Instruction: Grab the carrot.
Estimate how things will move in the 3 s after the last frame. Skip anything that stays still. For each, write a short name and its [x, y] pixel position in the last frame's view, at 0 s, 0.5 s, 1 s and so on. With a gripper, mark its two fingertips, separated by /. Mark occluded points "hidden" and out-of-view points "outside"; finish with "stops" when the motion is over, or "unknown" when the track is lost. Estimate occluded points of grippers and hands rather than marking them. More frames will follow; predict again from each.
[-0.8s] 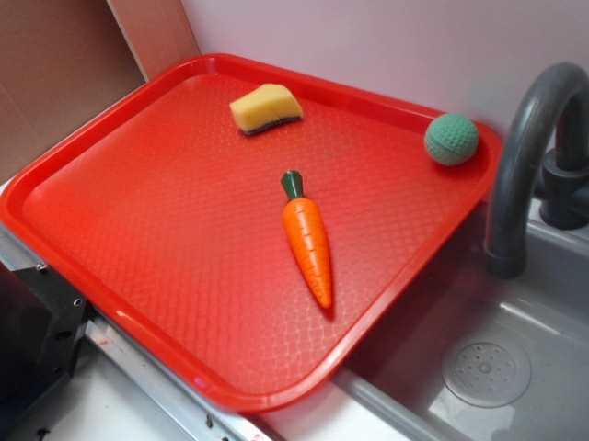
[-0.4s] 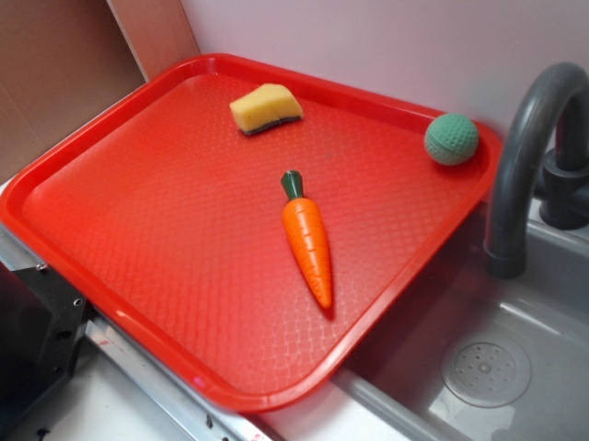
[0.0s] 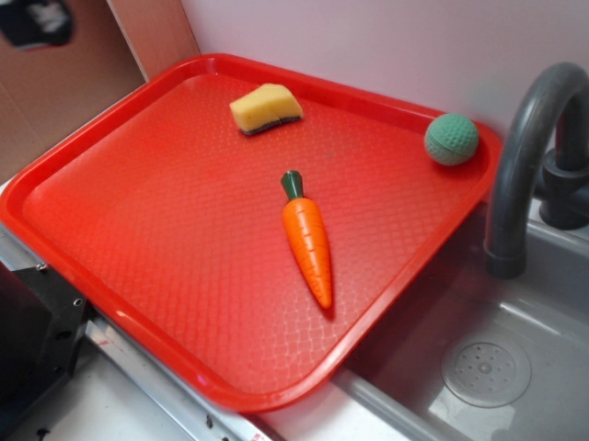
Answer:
orange toy carrot: [307, 239] [307, 239] [307, 239] [307, 239] [321, 246] [292, 239] [181, 164]
robot's right gripper: outside/[65, 44] [153, 98]/[231, 76] [231, 164]/[312, 151] [273, 202]/[351, 196] [294, 234]/[368, 234] [308, 238]/[363, 240] [192, 136]/[241, 134]

